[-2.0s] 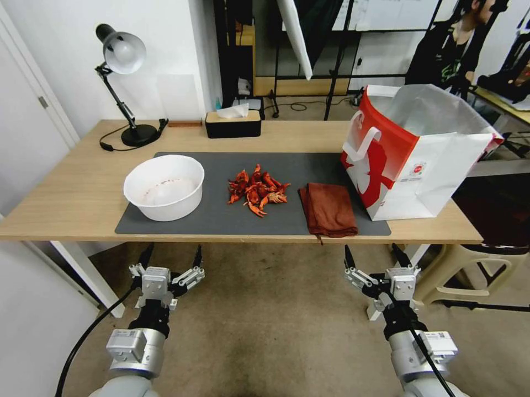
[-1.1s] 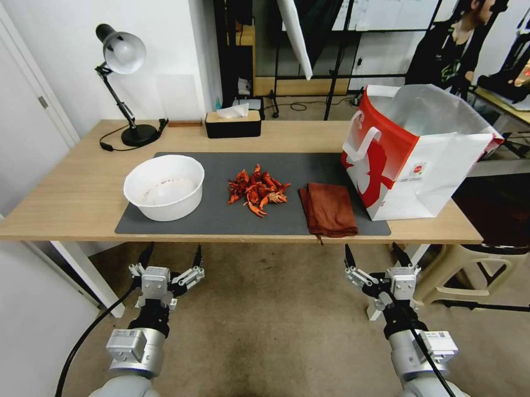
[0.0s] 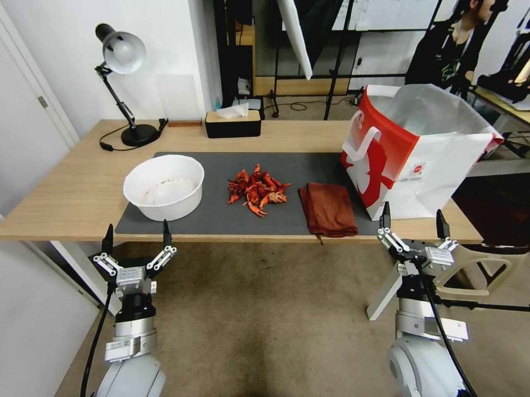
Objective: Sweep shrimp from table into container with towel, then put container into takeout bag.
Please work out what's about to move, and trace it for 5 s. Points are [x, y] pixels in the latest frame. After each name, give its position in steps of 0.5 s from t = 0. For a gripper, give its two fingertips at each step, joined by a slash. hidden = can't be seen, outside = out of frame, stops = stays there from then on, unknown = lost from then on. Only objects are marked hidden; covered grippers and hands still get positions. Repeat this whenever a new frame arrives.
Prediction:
robot's left gripper: [113, 227]/[165, 222] [112, 212]/[161, 210] [104, 188]/[151, 193] [96, 172]/[143, 186] [113, 170]/[153, 195] [121, 173]/[147, 207] [121, 186]/[136, 222] [134, 199]/[142, 235] [134, 186]/[142, 222] [131, 189]/[135, 225] [148, 186]/[148, 222]
robot's right gripper: [439, 211]/[389, 204] [438, 212]/[388, 204] [436, 211]/[387, 203] [437, 211]/[388, 203] [438, 209]/[390, 201] [439, 207]/[391, 198] [437, 206]/[390, 197] [436, 204]/[389, 194] stops

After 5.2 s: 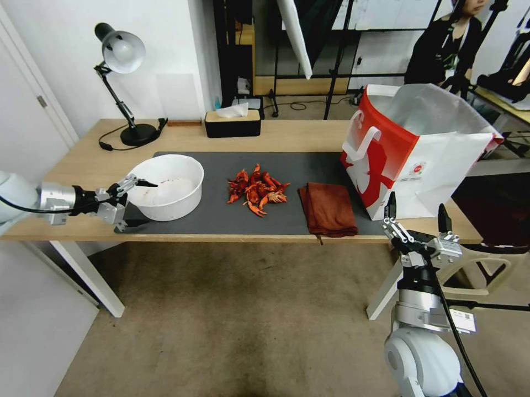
white plastic container: [164, 188] [164, 188] [164, 188] [164, 188] [168, 185] [183, 180] [196, 195] [210, 232] [216, 272] [223, 293] [230, 297]
robot's left gripper: [156, 186]/[149, 221] [156, 183]/[139, 214] [155, 187]/[135, 216] [152, 198]/[137, 217] [149, 210]/[147, 213] [160, 204]/[160, 204] [168, 222]/[168, 223] [175, 260]/[175, 260] [179, 289]/[179, 290] [185, 305]/[185, 306] [193, 314]/[193, 314]

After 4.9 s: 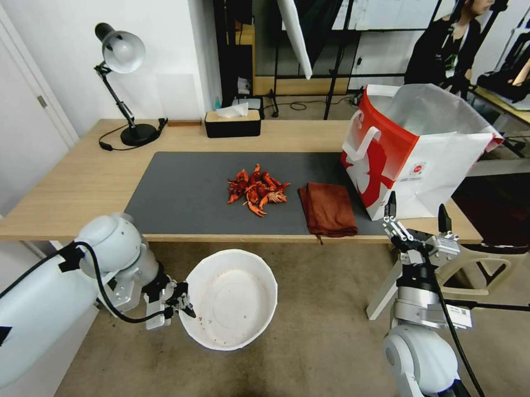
white plastic container: [229, 299] [234, 289] [243, 289] [250, 281] [251, 274] [256, 273] [260, 274] [260, 276] stops
robot's left gripper: [191, 313]/[191, 314] [200, 306]/[200, 306] [208, 305]/[208, 305] [218, 296]/[217, 297] [218, 287]/[218, 287] [227, 288]/[227, 288] [228, 286]/[228, 286] [227, 290]/[227, 290] [227, 291]/[227, 291] stops
robot's right gripper: [442, 206]/[395, 194] [443, 205]/[395, 193] [442, 206]/[395, 194] [438, 207]/[392, 195] [427, 208]/[382, 197] [406, 195]/[363, 188] [377, 194]/[339, 188] [361, 187]/[325, 182] [351, 196]/[317, 191] [349, 204]/[316, 200] [344, 207]/[311, 203]

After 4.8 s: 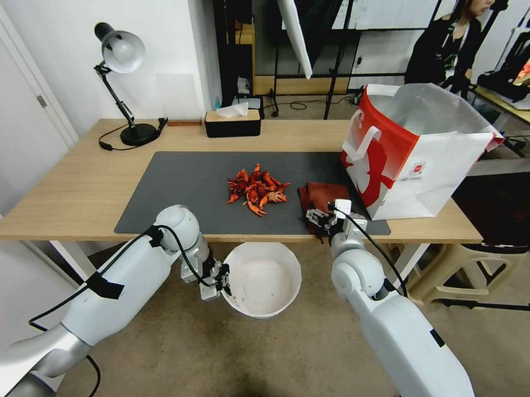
white plastic container: [261, 280] [263, 277] [265, 276] [268, 276] [270, 277] [265, 275] [259, 276] [255, 274] stops
brown towel: [328, 210] [328, 210] [327, 209] [325, 207] [325, 204] [319, 174] [305, 155] [289, 153] [282, 155] [282, 162] [284, 172]
robot's right gripper: [344, 206]/[312, 202] [344, 208]/[312, 204] [341, 206]/[316, 204] [333, 207]/[324, 206] [333, 202]/[330, 202] [324, 172]/[321, 172] [311, 151]/[308, 151] [296, 148]/[294, 148] [288, 147]/[285, 148] [293, 157]/[291, 157] [289, 171]/[287, 172]

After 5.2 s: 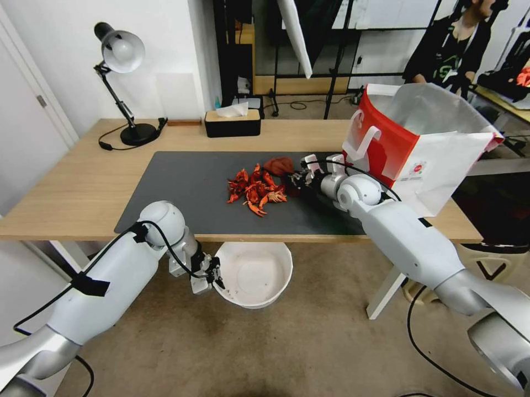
white plastic container: [253, 270] [251, 268] [247, 266] [247, 264] [246, 264] [245, 263] [243, 263] stops
pile of red shrimp: [258, 190] [257, 190] [255, 191] [252, 195] [249, 199] [247, 202] [246, 205] [244, 207] [241, 210] [237, 215] [235, 220]
brown towel: [284, 175] [284, 177] [279, 180] [277, 186] [275, 192] [275, 198] [274, 204] [273, 209] [271, 215] [268, 223] [266, 222]
robot's left gripper: [222, 286]/[222, 287] [221, 286]/[221, 286] [217, 283]/[217, 283] [215, 281]/[215, 281] [217, 281]/[217, 281] [220, 279]/[220, 279] [216, 280]/[215, 280] stops
robot's right gripper: [289, 174]/[287, 175] [291, 178]/[289, 178] [283, 180]/[281, 181] [282, 182]/[280, 183] [279, 189]/[277, 190] [284, 197]/[282, 198] [278, 204]/[276, 205] [278, 207]/[275, 208] [276, 213]/[274, 214] [274, 218]/[271, 219] [271, 226]/[269, 227]

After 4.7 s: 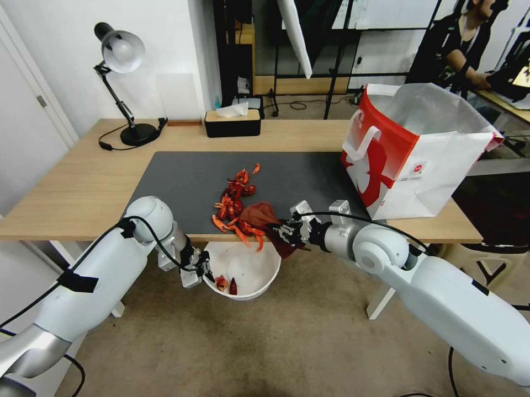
white plastic container: [241, 263] [239, 264] [238, 264] [235, 265] [229, 265] [224, 265] [219, 263] stops
pile of red shrimp: [236, 218] [234, 221] [232, 225] [231, 227] stops
brown towel: [267, 227] [265, 219] [263, 211] [260, 193] [257, 157] [258, 138] [262, 153] [268, 160] [264, 163] [261, 167] [257, 170]
robot's left gripper: [212, 280]/[212, 280] [213, 280]/[213, 280] [213, 281]/[213, 281] [205, 283]/[205, 283] [198, 285]/[198, 285] [196, 285]/[196, 285] [191, 283]/[191, 283] stops
robot's right gripper: [272, 219]/[270, 221] [270, 229]/[268, 231] [267, 231]/[265, 233] [267, 180]/[265, 181] [261, 146]/[258, 147] [261, 131]/[259, 132] [263, 142]/[261, 143] [273, 154]/[271, 155] [270, 160]/[268, 160] [268, 163]/[266, 164] [261, 169]/[259, 170]

